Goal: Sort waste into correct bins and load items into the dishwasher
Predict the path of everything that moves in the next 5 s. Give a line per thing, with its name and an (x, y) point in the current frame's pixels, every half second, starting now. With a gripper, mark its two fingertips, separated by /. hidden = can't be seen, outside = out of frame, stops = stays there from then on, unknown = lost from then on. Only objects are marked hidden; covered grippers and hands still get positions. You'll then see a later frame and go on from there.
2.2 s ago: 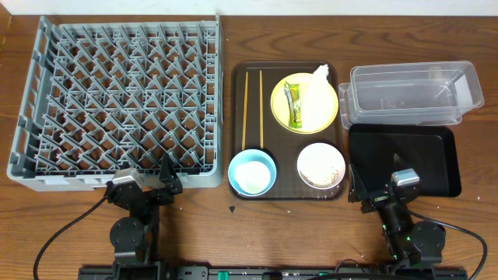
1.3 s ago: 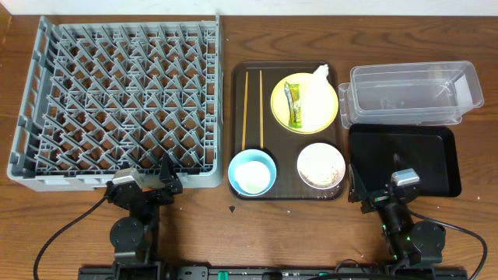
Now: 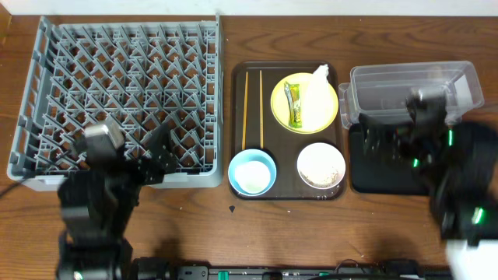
crumpled white napkin: (317, 97) (317, 97) (317, 98) (322, 97) (360, 95) (394, 92) (399, 84) (397, 88) (394, 96) (393, 99) (394, 101)
green and yellow snack wrapper: (293, 105) (293, 105) (293, 105) (293, 105) (293, 105) (293, 105) (295, 106) (326, 95) (373, 84) (377, 92) (379, 91)
robot's left gripper: (125, 134)/(166, 126) (139, 140)/(176, 128) (144, 143)/(180, 130) stops
robot's right gripper: (361, 117)/(405, 108) (330, 73)/(358, 72) (305, 96)/(317, 96) (316, 103)/(316, 103) (381, 60)/(381, 60) (356, 62)/(371, 69) (286, 94)/(306, 95) (306, 98)/(306, 98) (396, 72)/(400, 77) (397, 72)/(408, 83) (399, 55)/(421, 69)

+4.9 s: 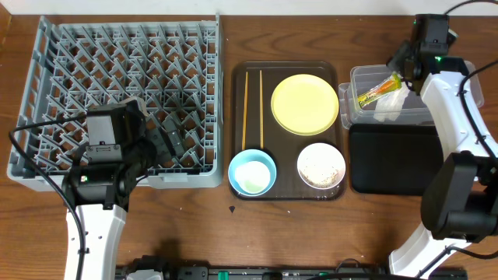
crumpled white napkin: (394, 100) (396, 104) (397, 107) stops
white cup: (252, 177) (252, 177) (252, 177) (252, 177) (252, 177) (253, 176) (258, 158) (254, 131) (233, 121) (219, 113) (231, 113)
robot's left gripper: (147, 144)/(182, 130) (147, 144)/(182, 130) (147, 144)/(182, 130) (147, 144)/(182, 130) (147, 144)/(182, 130) (149, 153)/(184, 138) (156, 156)/(190, 142) (199, 127)/(221, 121) (218, 134)/(231, 131) (224, 138)/(233, 135) (225, 116)/(231, 123)
robot's right gripper: (400, 57)/(423, 71) (410, 53)/(425, 62) (416, 74)/(416, 74) (407, 77)/(424, 89) (298, 105)/(314, 104) (251, 160)/(266, 150) (269, 166)/(269, 166) (265, 99)/(265, 99) (228, 116)/(228, 116) (224, 112)/(224, 112) (237, 109)/(237, 109)

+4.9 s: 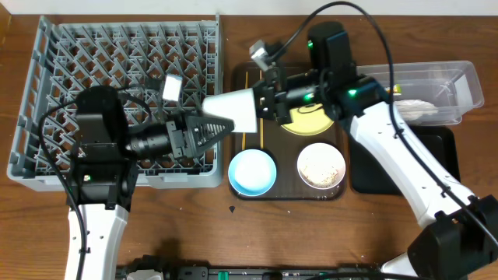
white cup: (231, 112) (233, 119) (228, 124) (226, 128) hidden (130, 160) (128, 158) hidden hidden hidden hidden
pinkish white bowl: (321, 166) (321, 166) (321, 166) (321, 166) (321, 166) (321, 166) (321, 166) (321, 166) (321, 166) (326, 164) (330, 150)
leftover rice: (321, 168) (321, 168) (321, 168) (321, 168) (321, 168) (321, 168) (321, 168) (321, 168) (321, 168) (326, 167) (331, 154)
robot's left gripper: (223, 118)/(232, 123) (225, 120)/(231, 124) (228, 122)/(232, 126) (204, 138)/(217, 129) (107, 165)/(130, 147) (103, 165)/(132, 142) (113, 145)/(145, 122) (163, 152)/(198, 148) (165, 152)/(203, 150) stops
robot's right gripper: (235, 108)/(235, 108) (230, 115)/(230, 115) (224, 126)/(222, 113) (248, 110)/(261, 103) (247, 133)/(268, 124) (246, 139)/(268, 129) (256, 136)/(280, 127) (289, 148)/(305, 147) (295, 158)/(304, 158) (303, 162)/(303, 162) (308, 144)/(308, 144)

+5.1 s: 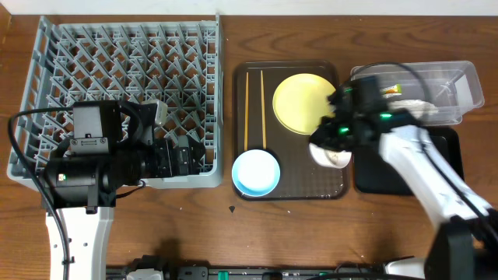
pinkish white bowl: (331, 148) (361, 143) (392, 139) (399, 139) (398, 139) (393, 140) (388, 138) (385, 137) (384, 135) (367, 135) (340, 142)
leftover rice: (332, 152) (366, 158) (401, 167) (410, 172) (408, 172) (406, 171) (405, 170) (405, 170) (405, 170) (404, 168) (403, 166)
robot's right gripper: (312, 138)/(312, 138) (368, 116)/(368, 116) (396, 127)/(396, 127) (396, 131)/(396, 131) (397, 130)/(397, 130) (390, 128)/(390, 128) (387, 128)/(387, 128) (384, 126)/(384, 126) (381, 129)/(381, 129) (375, 124)/(375, 124) (301, 158)/(301, 158)

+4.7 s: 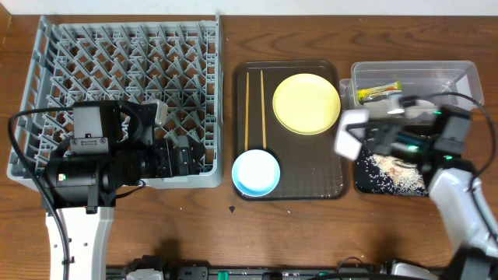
pinkish white bowl: (351, 134) (331, 150) (320, 154) stops
robot's left gripper: (165, 152)/(203, 150) (165, 152)/(203, 150) (165, 145)/(202, 144) (181, 134)/(218, 132) (223, 119)/(256, 123) (246, 106)/(269, 109) (256, 119)/(271, 121) (266, 121)/(275, 122) (260, 124)/(263, 124) (253, 96)/(259, 96) (252, 113)/(265, 116)
robot's right gripper: (339, 130)/(339, 130) (296, 164)/(296, 164) (287, 167)/(308, 159) (285, 130)/(309, 125) (311, 118)/(338, 121) (316, 117)/(344, 122) (316, 119)/(345, 124) stops

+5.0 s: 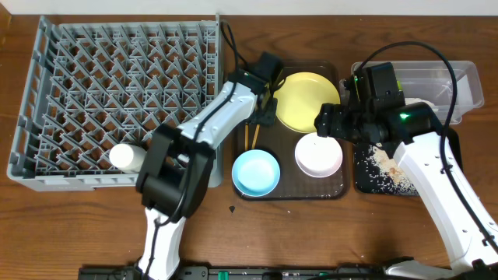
wooden chopstick: (261, 110) (261, 110) (258, 111) (210, 98) (207, 108) (205, 114) stops
wooden chopstick: (247, 111) (247, 111) (247, 111) (247, 111) (247, 111) (247, 111) (248, 111) (252, 112) (231, 102) (210, 106) (206, 113)
robot's left gripper: (252, 113)/(265, 116) (259, 118)/(261, 119) (255, 118)/(257, 119) (208, 102)/(211, 102) (202, 109)/(212, 109) (248, 92)/(258, 93) (245, 111)/(254, 113) (254, 115)/(255, 115) (238, 94)/(239, 94) (201, 106)/(204, 106) (217, 103)/(235, 102)

